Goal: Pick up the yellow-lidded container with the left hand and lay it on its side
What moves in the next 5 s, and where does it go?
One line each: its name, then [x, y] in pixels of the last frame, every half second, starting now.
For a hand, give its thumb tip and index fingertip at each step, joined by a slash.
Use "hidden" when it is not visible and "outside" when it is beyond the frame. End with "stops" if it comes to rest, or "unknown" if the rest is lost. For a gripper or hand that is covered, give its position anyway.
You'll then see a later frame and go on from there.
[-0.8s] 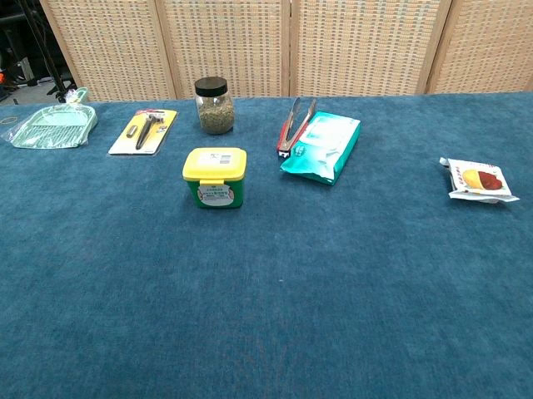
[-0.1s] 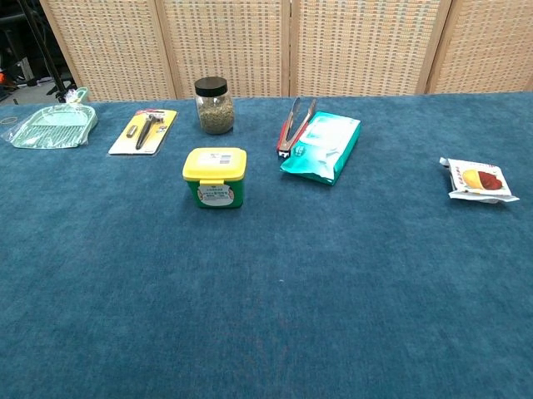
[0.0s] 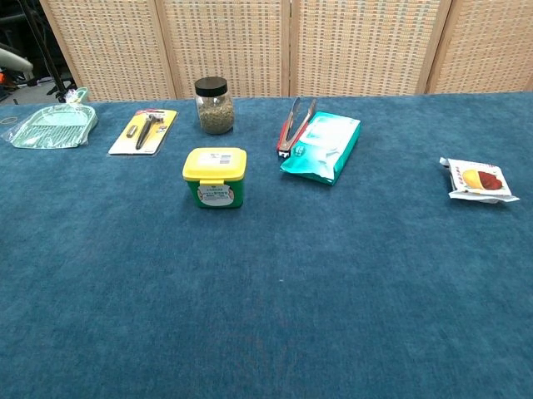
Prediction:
green container with yellow lid: [216, 176] [216, 176] [216, 176] [216, 176] [212, 176] [117, 148] [48, 177] [8, 210] [6, 213] [4, 214] [8, 206]
left robot hand: [0, 150]/[32, 68] [126, 181]/[168, 102] [178, 193]/[212, 122] [205, 194]/[230, 133] [208, 192]/[222, 150] [106, 164]/[129, 119] [37, 192]/[61, 149] [0, 225]/[32, 167] [0, 227]/[27, 155] [0, 233]/[27, 175] [11, 231]/[38, 189]

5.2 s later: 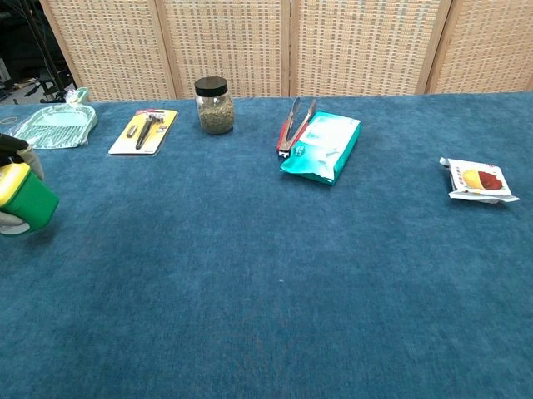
green container with yellow lid: [15, 198] [34, 180] [38, 215] [35, 218] [35, 219] [35, 219] [27, 219] [61, 188] [70, 172] [74, 199] [63, 213]
left robot hand: [22, 222]/[43, 180] [39, 190]/[57, 151] [34, 226]/[60, 184] [4, 230]/[58, 151] [4, 233]/[60, 149] [28, 241]/[81, 162] [33, 241]/[61, 196] [70, 201]/[87, 158] [69, 174]/[82, 137] [70, 203]/[86, 166] [48, 214]/[68, 155]

